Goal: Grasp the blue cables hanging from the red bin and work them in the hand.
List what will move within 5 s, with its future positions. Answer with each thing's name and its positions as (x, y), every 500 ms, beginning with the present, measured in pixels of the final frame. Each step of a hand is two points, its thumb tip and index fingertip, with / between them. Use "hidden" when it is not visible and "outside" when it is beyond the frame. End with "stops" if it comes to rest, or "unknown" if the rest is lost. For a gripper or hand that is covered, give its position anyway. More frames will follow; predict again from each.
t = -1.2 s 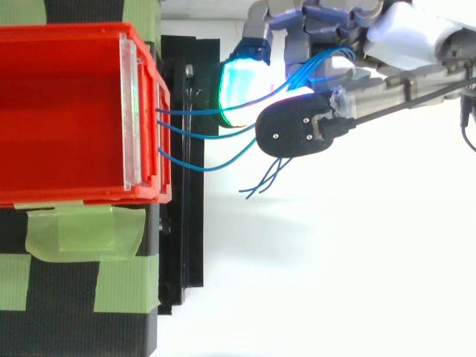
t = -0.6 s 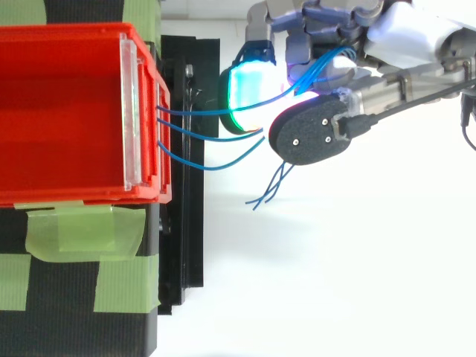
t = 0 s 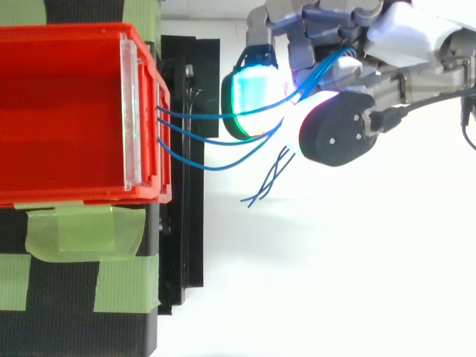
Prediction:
bundle of blue cables: (259, 132) (261, 132) (263, 132) (264, 133) (265, 133) (265, 132) (265, 134) (266, 136) (269, 136) stops
robot hand: (299, 137)/(250, 129) (292, 127)/(253, 134) (285, 118)/(256, 137) (276, 116)/(255, 137) (272, 114)/(255, 136) (270, 114)/(256, 136) (270, 117)/(257, 138) (270, 120)/(258, 140) (271, 124)/(262, 141) (273, 129)/(266, 142) (273, 129)/(267, 143)

